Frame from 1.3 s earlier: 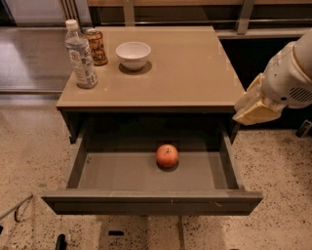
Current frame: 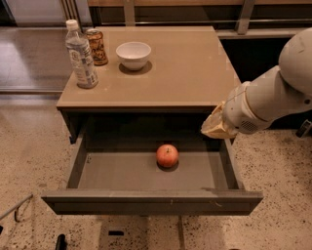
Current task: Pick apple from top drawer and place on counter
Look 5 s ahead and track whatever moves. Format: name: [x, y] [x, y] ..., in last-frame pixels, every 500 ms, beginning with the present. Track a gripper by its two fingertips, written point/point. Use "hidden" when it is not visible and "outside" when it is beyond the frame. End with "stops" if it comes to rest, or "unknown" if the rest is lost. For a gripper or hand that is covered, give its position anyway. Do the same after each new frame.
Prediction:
robot gripper: [201, 132]/[202, 127] [194, 135]/[196, 130] [187, 138]/[189, 133] [182, 142]/[184, 136] [178, 151]/[181, 136] [174, 164]/[179, 132] [171, 171]/[178, 131] [167, 172]/[175, 136] [163, 172]/[171, 140] [159, 170]/[166, 143] [159, 167]/[165, 143]

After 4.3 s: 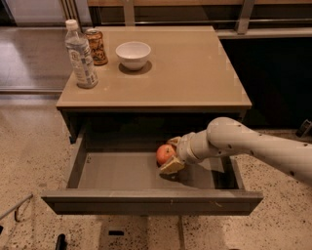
red apple: [167, 156] [166, 156] [165, 154] [163, 140] [161, 126] [161, 109] [165, 89] [164, 83] stops
robot gripper: [159, 171]/[167, 142] [159, 168]/[165, 144] [158, 166]/[164, 142] [157, 153]/[162, 127] [155, 140]/[161, 112] [155, 125]/[161, 95] [159, 105]/[166, 74] [158, 97]/[166, 70] [157, 94]/[165, 69] stops

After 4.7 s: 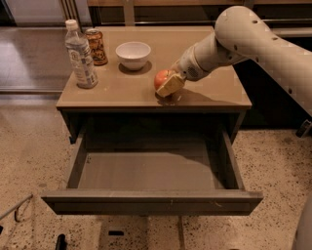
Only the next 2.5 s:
robot gripper: [157, 93]/[166, 70] [157, 95]/[166, 71] [157, 95]/[166, 72] [157, 95]/[166, 72] [158, 98]/[169, 71] [159, 100]/[172, 70]

